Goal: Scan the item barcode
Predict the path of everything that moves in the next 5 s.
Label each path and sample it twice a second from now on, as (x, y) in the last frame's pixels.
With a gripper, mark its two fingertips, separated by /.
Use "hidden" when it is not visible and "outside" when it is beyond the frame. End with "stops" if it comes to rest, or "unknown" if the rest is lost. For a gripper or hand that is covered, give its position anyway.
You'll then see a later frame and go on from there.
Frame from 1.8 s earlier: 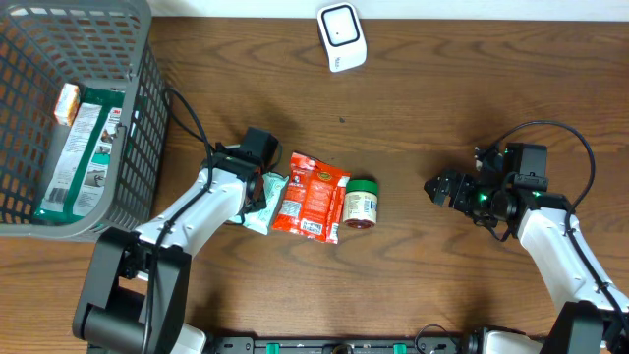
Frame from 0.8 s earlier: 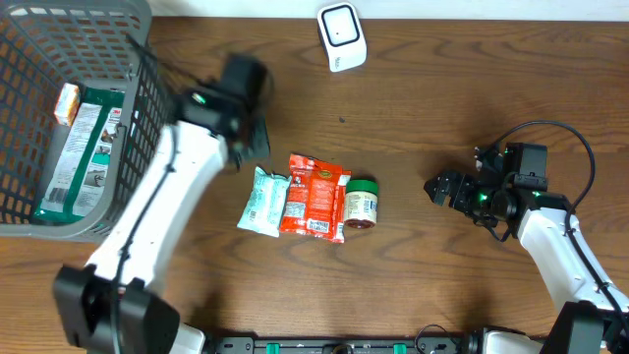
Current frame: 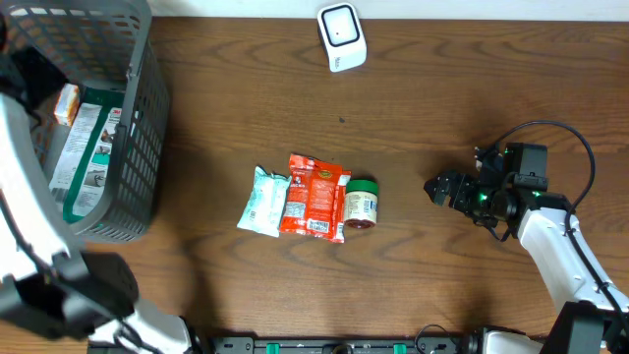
small orange pack: (67, 103) hidden hidden hidden (91, 106) stops
green and white 3M package: (84, 155) (84, 155) (84, 155) (65, 130) (41, 99) (53, 78) (175, 95) (265, 133) (294, 172) (297, 185) (297, 187)
robot's left gripper: outside/(45, 83) (64, 155)/(109, 135) (87, 172)/(129, 156) (105, 166)/(107, 165) (70, 127)/(73, 126) (23, 80)/(26, 78) (179, 107)/(182, 105) (292, 167)/(294, 166) (309, 185)/(311, 184) (309, 189)/(324, 182) (310, 176)/(331, 173)

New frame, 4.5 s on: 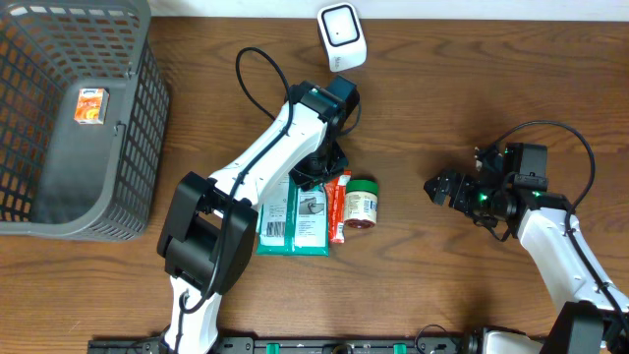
grey plastic basket: (82, 119) (82, 119) (82, 119) (82, 119) (82, 119) (81, 117) (79, 113) (77, 109) stops
small orange pack: (91, 106) (91, 106) (91, 106) (91, 106) (91, 106) (91, 105) (89, 102) hidden hidden hidden (85, 86)
robot's left gripper: (309, 189)/(324, 182) (310, 176)/(331, 173) (310, 159)/(315, 160) (95, 4)/(109, 0) (14, 64)/(65, 47) (69, 88)/(111, 79) (68, 101)/(108, 90) (70, 102)/(108, 92) (85, 107)/(111, 100) (74, 101)/(107, 92) (18, 33)/(68, 18)

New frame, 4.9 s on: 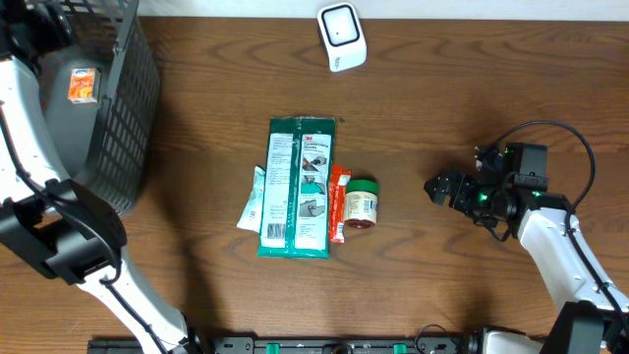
small orange pack: (85, 86) (85, 86) (85, 86) hidden hidden hidden hidden (206, 93) (279, 108) (342, 124) (396, 123)
robot's left gripper: (20, 34)/(65, 21) (48, 66)/(92, 52) (63, 80)/(104, 66) (80, 91)/(104, 82) (87, 90)/(97, 86) (53, 56)/(61, 52) (93, 77)/(100, 71) (217, 109)/(224, 106) (279, 124)/(285, 122) (337, 138)/(344, 139) (407, 134)/(414, 131)
robot's right gripper: (427, 185)/(462, 202) (427, 185)/(462, 202) (427, 185)/(462, 202) (427, 185)/(462, 202) (427, 185)/(462, 202) (427, 185)/(462, 202) (427, 185)/(462, 201) (427, 185)/(462, 202) (427, 185)/(462, 202) (426, 172)/(446, 189) (455, 155)/(452, 166)

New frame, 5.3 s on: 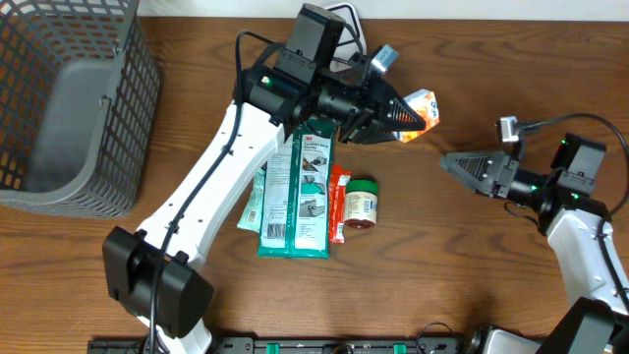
small orange pack: (415, 115) (367, 77) (377, 80) (377, 80) (386, 85) (394, 79) (401, 92) (399, 147) (422, 179) (431, 162) (424, 162)
robot's left gripper: (418, 131)/(423, 126) (371, 93)/(375, 86) (379, 96)/(382, 89) (379, 97)/(381, 90) (389, 105)/(392, 98) (388, 97)/(399, 81) (356, 82)/(376, 73) (296, 111)/(327, 106) (261, 121)/(295, 118) (255, 127)/(289, 123) (256, 129)/(290, 124)
robot's right gripper: (448, 157)/(442, 160) (431, 143)/(426, 125) (409, 115)/(402, 111) (394, 101)/(389, 97) (396, 96)/(392, 90) (393, 92)/(392, 89) (400, 101)/(400, 101) (397, 164)/(398, 165) (420, 195)/(423, 197) (429, 178)/(429, 179) (422, 177)/(422, 178)

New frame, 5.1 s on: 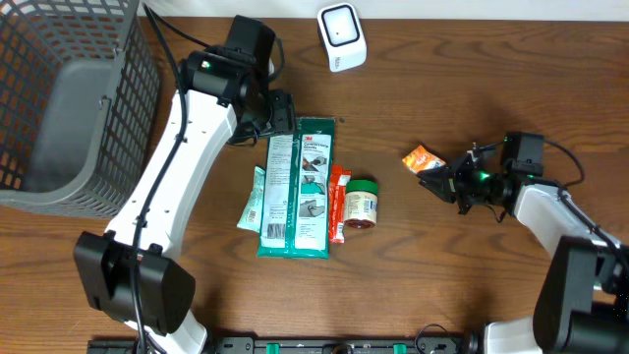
small orange pack: (424, 162) (415, 166) (415, 167) (413, 171) (421, 173) (430, 187) (430, 187) (430, 187) stops
robot's left gripper: (257, 130)/(291, 125) (262, 135)/(295, 130) (262, 135)/(295, 129) (258, 138)/(292, 132) (257, 137)/(291, 132) (252, 136)/(286, 131) (202, 122)/(237, 114) (186, 122)/(221, 112) stops
robot's right gripper: (420, 176)/(420, 176) (411, 176)/(411, 177) (415, 160)/(412, 180) (418, 142)/(411, 182) (427, 126)/(423, 160) (423, 157)/(435, 188) (443, 176)/(463, 188) (450, 194)/(450, 194) (446, 179)/(446, 179) (439, 180)/(443, 181) (453, 187)/(453, 187)

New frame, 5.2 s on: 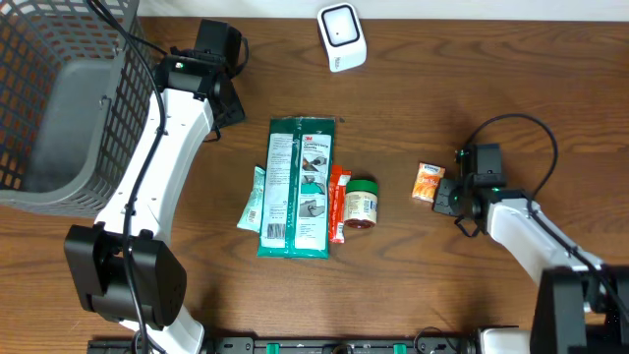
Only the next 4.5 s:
small orange pack: (428, 183) (417, 179) (406, 176) stops
robot's right gripper: (447, 197)/(447, 197) (431, 178)/(431, 178) (423, 171)/(423, 171) (393, 145)/(417, 138) (379, 159)/(405, 152) (382, 175)/(404, 169) (391, 180)/(404, 176) (390, 180)/(408, 175) (387, 173)/(409, 167) (391, 175)/(406, 172)

